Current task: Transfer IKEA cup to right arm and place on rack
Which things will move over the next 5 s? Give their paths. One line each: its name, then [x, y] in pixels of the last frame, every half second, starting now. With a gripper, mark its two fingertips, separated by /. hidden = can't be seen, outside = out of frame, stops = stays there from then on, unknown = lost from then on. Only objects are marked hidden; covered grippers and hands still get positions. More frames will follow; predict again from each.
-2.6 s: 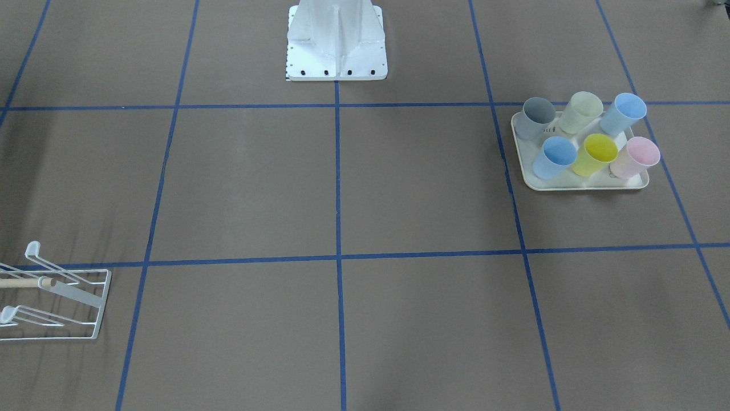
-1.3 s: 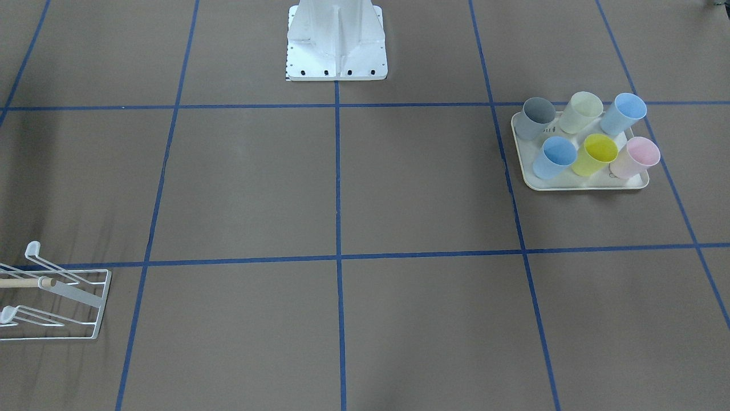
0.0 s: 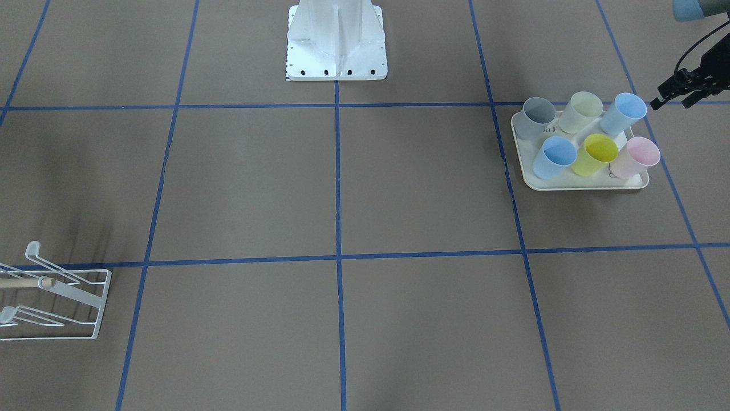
light blue cup: [623, 114] [623, 114] [623, 114] [627, 110] [635, 99] [646, 94] [670, 125] [693, 156] [689, 179] [605, 176] [522, 174]
robot's left gripper: [681, 105]/[651, 106] [665, 104]/[636, 104] [654, 104]/[629, 104] [643, 108]/[626, 107] [637, 107]/[631, 107] [661, 87]/[660, 87] [716, 101]/[716, 101] outside [708, 174]/[708, 174] [592, 186]/[592, 186] [494, 168]/[494, 168]
robot's right gripper: outside [26, 167]/outside [54, 167]/[0, 179] [70, 168]/[16, 180] [78, 170]/[25, 184] [85, 170]/[31, 184] [83, 184]/[27, 198] [122, 218]/[67, 227] [168, 242]/[124, 250] [206, 240]/[171, 247] [251, 212]/[230, 222]

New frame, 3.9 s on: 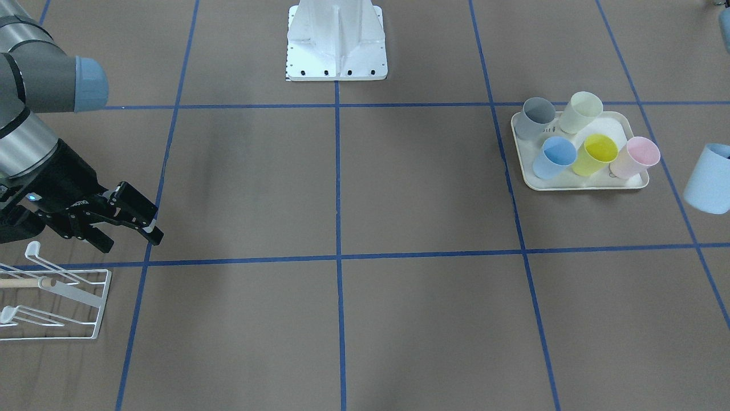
light blue cup: [711, 179] [627, 177] [543, 175] [472, 161] [418, 130] [390, 121] [373, 120] [359, 121] [350, 124] [341, 128] [335, 130]
robot's left gripper: [727, 167]/[727, 168] [627, 185]/[627, 185] [512, 174]/[513, 174] [441, 149]/[442, 149] [396, 122]/[396, 122] [381, 121]/[381, 121] [362, 121]/[362, 121] [352, 122]/[353, 122] [341, 123]/[342, 123] [334, 128]/[335, 128] [330, 129]/[331, 129]
robot's right gripper: [159, 239]/[113, 247] [196, 242]/[158, 250] [238, 222]/[213, 231] [284, 178]/[272, 193] [309, 152]/[302, 172] [320, 144]/[312, 165] [332, 139]/[322, 160] [337, 136]/[327, 157] stops

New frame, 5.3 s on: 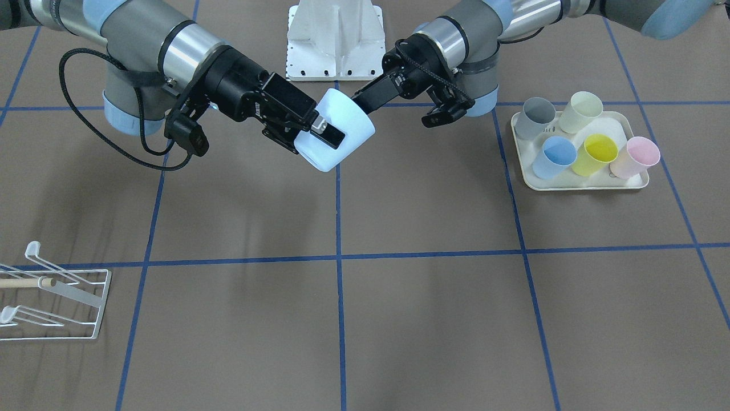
light blue cup: [334, 130] [321, 141] [291, 168] [219, 234] hidden hidden hidden hidden hidden hidden hidden
robot's left gripper: [330, 128]/[331, 128] [333, 128]/[347, 121] [343, 132]/[361, 124] [357, 147]/[369, 131] [384, 166]/[377, 146] [454, 168]/[427, 154] [565, 166]/[530, 160] [599, 164]/[561, 161] stops
robot's right gripper: [340, 140]/[330, 159] [339, 146]/[331, 161] [303, 181]/[298, 194] [221, 257]/[213, 266] [83, 308]/[61, 315] outside outside outside outside outside outside

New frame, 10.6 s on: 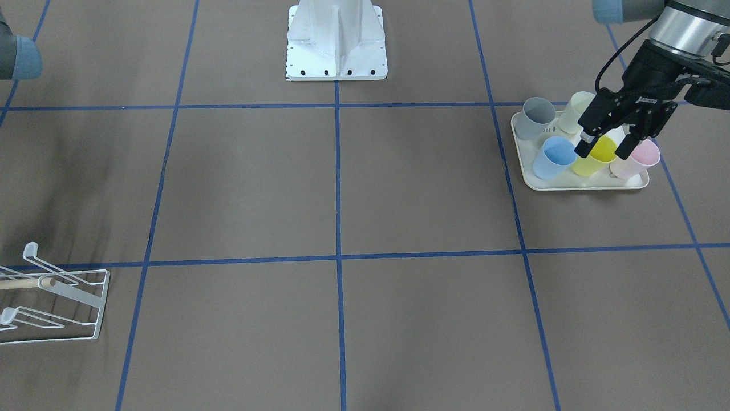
pink cup: [635, 158] [635, 158] [635, 158] [635, 158] [635, 158] [635, 158] [635, 158] [635, 158] [635, 158] [635, 158] [653, 154]
robot's left gripper: [628, 156]/[588, 154] [670, 129]/[631, 129] [672, 103]/[636, 107] [660, 116]/[626, 122] [667, 129]/[632, 133] [680, 142]/[646, 148] [684, 150]/[650, 157] [684, 148]/[650, 155] [680, 149]/[646, 156] [668, 149]/[636, 154] [641, 147]/[635, 148]
robot's right gripper: outside [10, 194]/outside [80, 171]/[59, 186] [140, 160]/[121, 178] [166, 157]/[146, 176] stops

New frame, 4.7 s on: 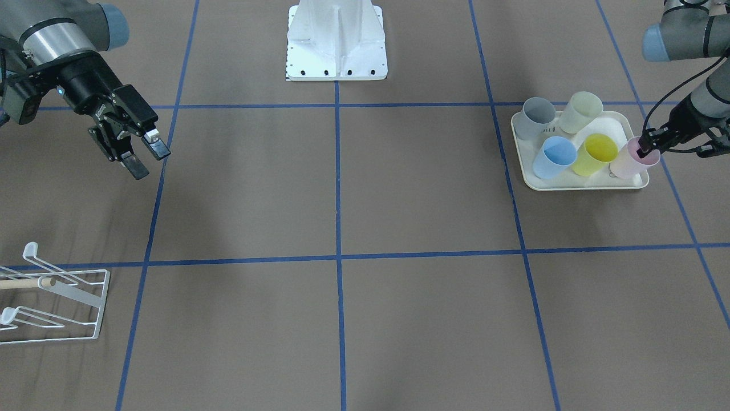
pink cup: [635, 158] [668, 151] [701, 145] [719, 172] [700, 204] [597, 210] [494, 217] [467, 197] [443, 177] [418, 157] [397, 150]
robot's left gripper: [660, 150]/[638, 154] [640, 143]/[638, 143] [703, 140]/[702, 140] outside outside [597, 222]/[597, 222] [468, 201]/[468, 201] [447, 185]/[447, 186] [434, 177]/[435, 177] [408, 159]/[409, 159] [384, 148]/[385, 147]
robot's right gripper: [166, 160]/[146, 178] [166, 160]/[146, 178] [165, 160]/[145, 178] [171, 158]/[151, 176] [189, 158]/[173, 176] [206, 154]/[194, 172] [246, 138]/[240, 158] [315, 124]/[308, 145] [348, 117]/[342, 138] [353, 130]/[347, 150] [349, 138]/[345, 156]

